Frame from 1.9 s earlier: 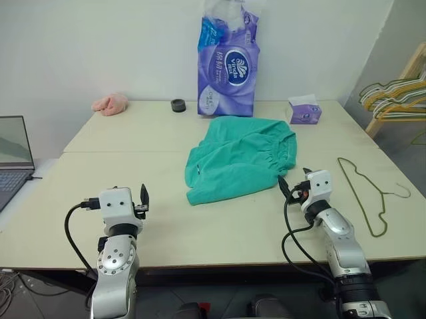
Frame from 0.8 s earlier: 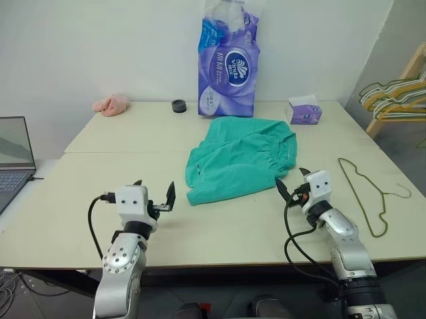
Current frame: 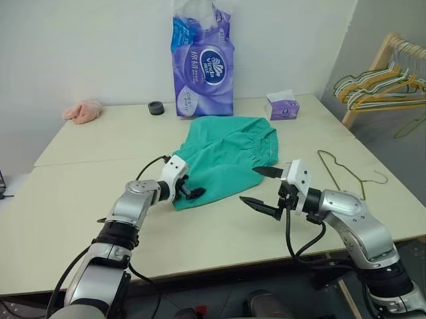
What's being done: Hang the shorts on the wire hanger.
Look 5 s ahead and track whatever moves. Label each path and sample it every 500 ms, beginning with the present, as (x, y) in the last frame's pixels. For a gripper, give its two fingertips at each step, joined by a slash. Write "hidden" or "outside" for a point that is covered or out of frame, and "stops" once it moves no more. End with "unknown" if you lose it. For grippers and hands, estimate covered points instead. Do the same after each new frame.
green shorts: (225, 160) (224, 161) (219, 165) (215, 169) (213, 178) (214, 197) (216, 219) (218, 225) (219, 228) (216, 229) (214, 230)
green wire hanger: (349, 186) (347, 185) (345, 183) (342, 182) (341, 181) (341, 181) (341, 181) (341, 181) (345, 182) (342, 181) (338, 179)
left gripper: (186, 175)/(206, 190) (194, 187)/(201, 192) (188, 192)/(194, 196) (183, 198)/(187, 201) (178, 214)/(182, 217) (175, 249)/(178, 251) (173, 286)/(176, 289) (177, 286)/(178, 305) (188, 218)/(197, 244) (199, 166)/(214, 192) (206, 166)/(220, 193)
right gripper: (239, 197)/(252, 169) (248, 185)/(262, 158) (246, 178)/(255, 161) (244, 171)/(249, 165) (249, 182)/(252, 179) (265, 207)/(266, 205) (280, 233)/(281, 231) (285, 249)/(279, 230) (288, 196)/(295, 177) (314, 167)/(336, 156) (333, 177)/(352, 171)

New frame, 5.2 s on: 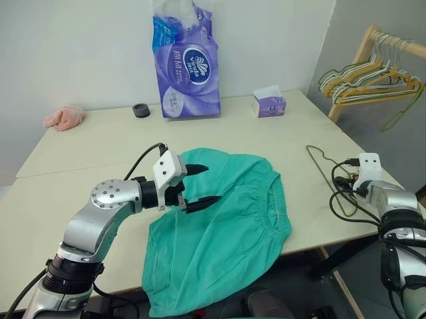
green wire hanger: (338, 179) (316, 170) (286, 153) (233, 159) (216, 166) (213, 167) (213, 166) (215, 176) (217, 187) (221, 187) (240, 177)
left gripper: (209, 168)/(222, 197) (193, 157)/(209, 182) (166, 138)/(187, 157) (171, 157)/(187, 173) (182, 183)/(192, 206) (187, 199)/(191, 209) (190, 203)/(192, 206) (186, 206)/(188, 209) (182, 209)/(184, 213) (179, 204)/(182, 209) (164, 175)/(172, 184)
right gripper: (335, 179)/(350, 175) (321, 167)/(327, 164) (293, 146)/(296, 143) (244, 149)/(244, 146) (224, 154)/(224, 151) (219, 155)/(219, 152) (223, 166)/(223, 155) (241, 190)/(240, 166) (251, 207)/(249, 182) (252, 201)/(253, 195) (267, 199)/(268, 195)

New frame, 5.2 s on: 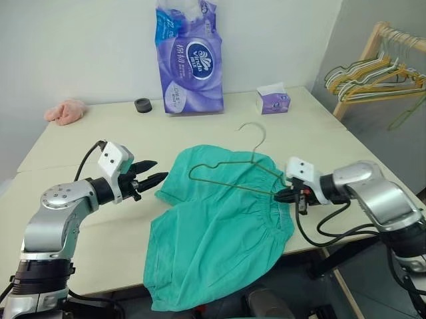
green shorts: (216, 227) (212, 227) (206, 228) (206, 228) (207, 227) (207, 227) (207, 227) (208, 225) (206, 225) (203, 228) (200, 231)
green wire hanger: (248, 173) (296, 187) (321, 201) (316, 203) (314, 211) (305, 208) (288, 198) (276, 182) (261, 170) (244, 171) (227, 173)
left gripper: (158, 163)/(168, 173) (172, 174)/(183, 193) (186, 181)/(195, 207) (186, 185)/(194, 211) (184, 186)/(193, 212) (183, 186)/(193, 212) (183, 186)/(193, 212) (184, 182)/(196, 207) (185, 172)/(196, 197) (187, 167)/(195, 195) (190, 162)/(193, 194)
right gripper: (274, 198)/(274, 195) (312, 222)/(313, 218) (329, 241)/(331, 238) (323, 241)/(324, 238) (319, 251)/(321, 248) (310, 246)/(311, 243) (290, 232)/(291, 229) (278, 212)/(278, 209) (269, 199)/(270, 197) (261, 196)/(262, 193) (253, 193)/(254, 190)

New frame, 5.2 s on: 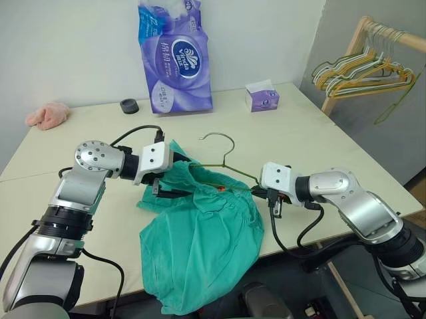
green shorts: (199, 232) (199, 232) (200, 231) (198, 233) (201, 232) (204, 232) (217, 229) (221, 227) stops
green wire hanger: (220, 173) (221, 175) (222, 178) (222, 178) (221, 175) (219, 171) (215, 171) (210, 184) (208, 192) (208, 193) (207, 195)
left gripper: (191, 160)/(192, 193) (191, 170)/(193, 193) (191, 182)/(193, 193) (192, 191)/(194, 193) (191, 189)/(193, 191) (190, 187)/(192, 190) (186, 192)/(189, 195) (177, 202)/(180, 205) (172, 202)/(175, 205) (174, 206)/(176, 208) (171, 210)/(174, 212)
right gripper: (250, 192)/(251, 189) (259, 199)/(262, 188) (271, 207)/(275, 187) (275, 225)/(281, 197) (267, 220)/(272, 203) (260, 215)/(263, 208) (268, 201)/(270, 199) (271, 209)/(273, 206) (273, 212)/(275, 209) (275, 217)/(276, 214) (267, 211)/(269, 208)

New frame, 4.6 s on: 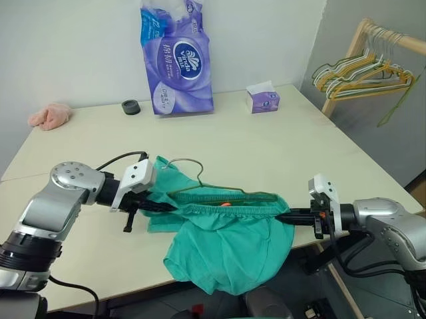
green shorts: (224, 229) (222, 228) (222, 227) (224, 228) (226, 228) (226, 230) (228, 230) (233, 226) (237, 225) (239, 225) (241, 225)
green wire hanger: (208, 193) (207, 195) (209, 195) (213, 197) (216, 198) (219, 198) (221, 196) (224, 184) (223, 187) (225, 187) (228, 189)
left gripper: (174, 207)/(177, 209) (171, 209)/(174, 211) (173, 206)/(175, 209) (178, 208)/(180, 211) (182, 210)/(185, 214) (185, 210)/(187, 213) (183, 203)/(187, 209) (176, 173)/(184, 191) (181, 179)/(187, 196) (181, 181)/(187, 200) (179, 183)/(182, 208)
right gripper: (275, 218)/(276, 215) (265, 208)/(267, 206) (258, 205)/(260, 198) (254, 213)/(261, 195) (251, 221)/(261, 193) (245, 217)/(251, 195) (247, 210)/(250, 205) (253, 204)/(255, 201) (257, 208)/(260, 205) (259, 209)/(262, 206) (262, 208)/(265, 205)

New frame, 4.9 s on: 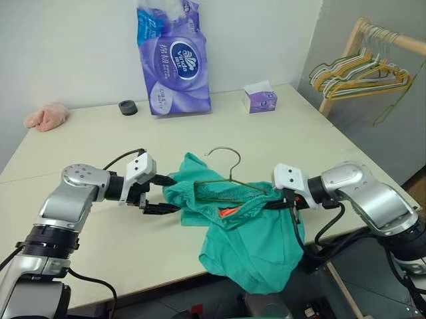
green shorts: (240, 225) (243, 225) (246, 226) (256, 230) (255, 228) (257, 223) (266, 214) (302, 206) (358, 186) (404, 169) (402, 171)
green wire hanger: (228, 189) (229, 187) (233, 185) (243, 186) (242, 183) (251, 176) (278, 165) (304, 167) hidden hidden hidden
left gripper: (178, 183)/(181, 208) (181, 184)/(183, 206) (180, 191)/(181, 196) (179, 189)/(180, 193) (180, 181)/(183, 193) (185, 174)/(192, 196) (197, 167)/(205, 194) (228, 163)/(234, 194) (265, 154)/(270, 188) (299, 144)/(306, 181) (313, 132)/(319, 171)
right gripper: (262, 207)/(264, 204) (264, 209)/(266, 206) (266, 210)/(269, 207) (275, 215)/(278, 212) (273, 213)/(276, 210) (276, 209)/(279, 205) (292, 200)/(294, 197) (311, 204)/(313, 201) outside outside outside

